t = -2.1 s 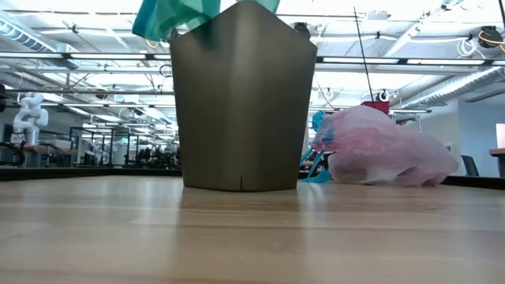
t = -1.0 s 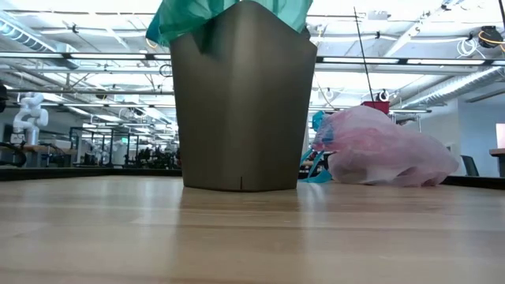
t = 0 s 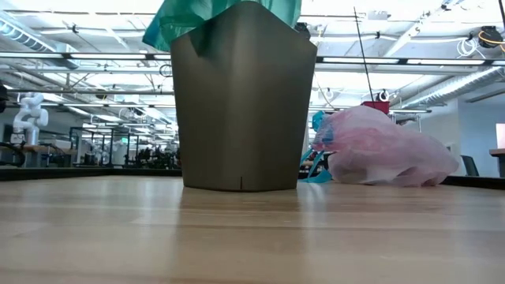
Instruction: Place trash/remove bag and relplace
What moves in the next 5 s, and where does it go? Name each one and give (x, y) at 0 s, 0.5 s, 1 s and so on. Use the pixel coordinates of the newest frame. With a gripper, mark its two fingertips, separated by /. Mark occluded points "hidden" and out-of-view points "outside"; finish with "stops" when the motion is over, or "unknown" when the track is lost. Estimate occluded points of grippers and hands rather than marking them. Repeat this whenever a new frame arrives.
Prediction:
green trash bag: (219, 14) (217, 16) (218, 16) (216, 16) (218, 17) (219, 17) (219, 17) (217, 18) (218, 19) (216, 23) (213, 26)
robot's right gripper: outside (269, 10)/(269, 10) outside outside (268, 16)/(268, 16) (270, 24)/(270, 24) outside outside (292, 4)/(295, 8) (264, 10)/(264, 11) (264, 28)/(264, 28)

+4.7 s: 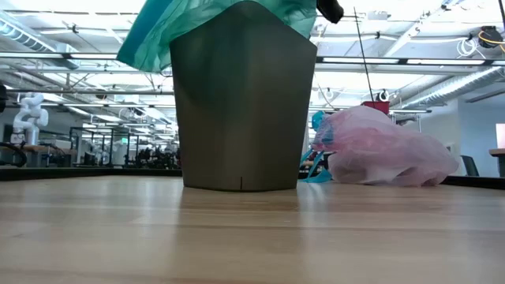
green trash bag: (215, 25) (213, 26) (211, 26) (210, 28) (211, 28) (212, 28) (214, 29) (213, 29) (206, 31) (201, 32) (201, 32)
robot's right gripper: (269, 17)/(269, 17) (279, 10)/(282, 13) outside/(285, 4) (268, 23)/(268, 24) outside (268, 40)/(268, 40) (286, 18)/(289, 23) outside (249, 58)/(249, 58) (269, 50)/(270, 51) outside

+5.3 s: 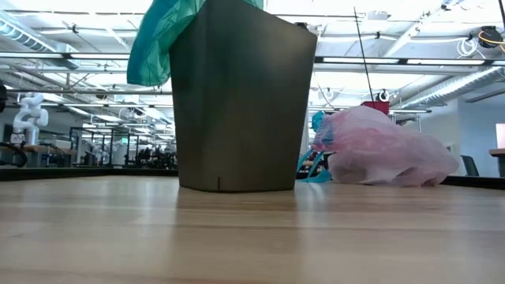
green trash bag: (201, 32) (202, 32) (200, 31) (200, 31) (200, 30) (202, 26) (205, 21) (214, 17) (220, 17) stops
robot's left gripper: outside outside outside outside outside outside outside outside (250, 31)/(250, 31) (254, 62)/(254, 62) (254, 77)/(254, 77)
robot's right gripper: outside outside outside outside outside outside outside outside (323, 20)/(323, 20) (318, 13)/(318, 13) (318, 13)/(318, 13)

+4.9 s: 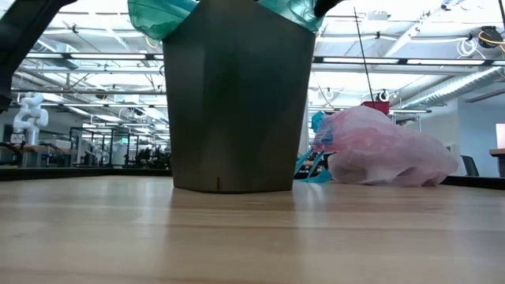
robot's left gripper: (256, 77)/(256, 77) (239, 76)/(242, 73) (244, 50)/(251, 42) outside outside outside (236, 11)/outside outside outside (233, 9)/outside outside
robot's right gripper: (318, 13)/(318, 13) (316, 11)/(316, 11) (316, 11)/(316, 11) (311, 6)/(311, 6) (310, 1)/(310, 1) (310, 2)/(310, 2) (310, 2)/(310, 2) (310, 1)/(310, 1) (311, 2)/(311, 2) (312, 2)/(312, 2) outside

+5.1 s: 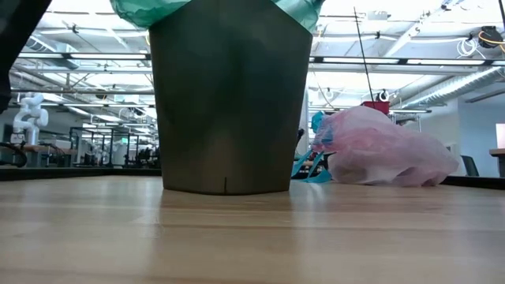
green trash bag: (215, 13) (209, 13) (207, 13) (213, 13) (224, 13) (229, 14) (231, 15) (233, 15) (235, 17) stops
robot's right gripper: outside outside outside (291, 14)/(291, 14) (299, 9)/(299, 9) (320, 32)/(320, 32) (320, 45)/(321, 49) (327, 13)/(327, 30) (333, 51)/(332, 64) outside/(329, 19) (326, 47)/(325, 48)

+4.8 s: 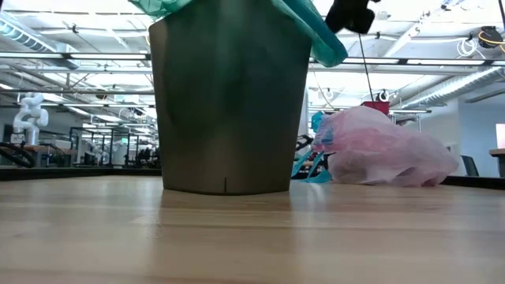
robot's left gripper: outside outside outside outside outside outside outside (164, 15)/(164, 15) (142, 33)/(142, 33) (151, 52)/(151, 52) (153, 50)/(153, 50)
robot's right gripper: (327, 23)/(326, 34) (326, 9)/(325, 15) outside outside (263, 34)/(263, 34) (258, 46)/(258, 46) (257, 43)/(257, 43) (258, 44)/(258, 44) (254, 61)/(254, 61) (259, 87)/(259, 87) (260, 27)/(260, 27)

